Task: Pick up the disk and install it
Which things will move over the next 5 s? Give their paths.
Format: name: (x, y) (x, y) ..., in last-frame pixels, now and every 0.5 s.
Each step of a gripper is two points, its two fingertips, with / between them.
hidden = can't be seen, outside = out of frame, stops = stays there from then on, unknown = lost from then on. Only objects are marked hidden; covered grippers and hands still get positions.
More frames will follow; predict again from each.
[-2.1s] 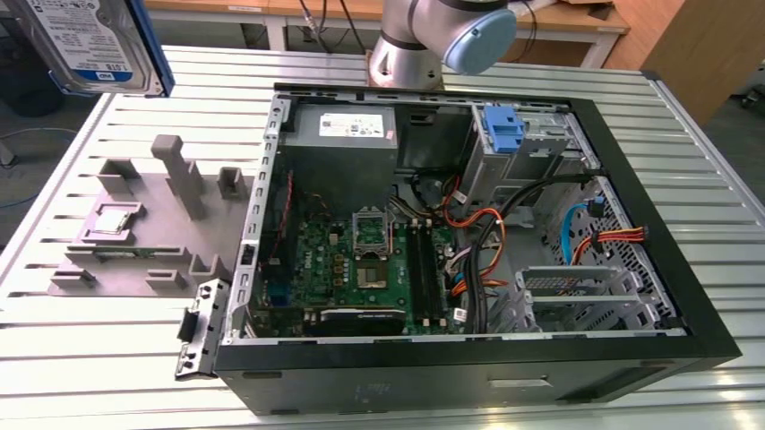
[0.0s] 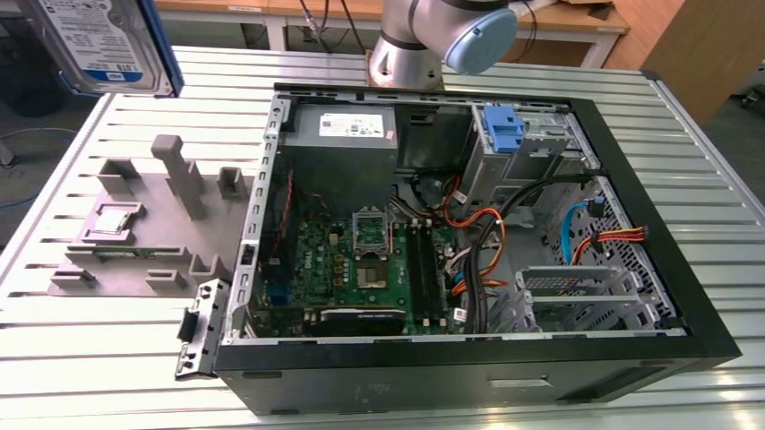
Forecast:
hard disk in blue caddy: (106, 39) (109, 39) (111, 39) (114, 39) (116, 39) (118, 39) (121, 39) (123, 39) (126, 39) stops

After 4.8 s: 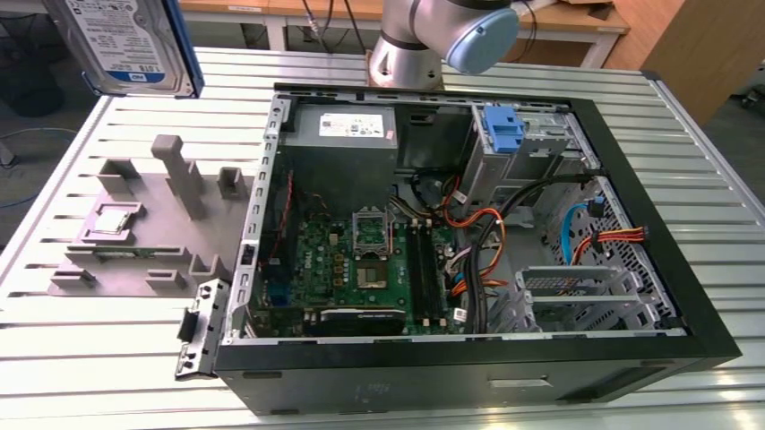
gripper: outside outside outside outside outside outside stops

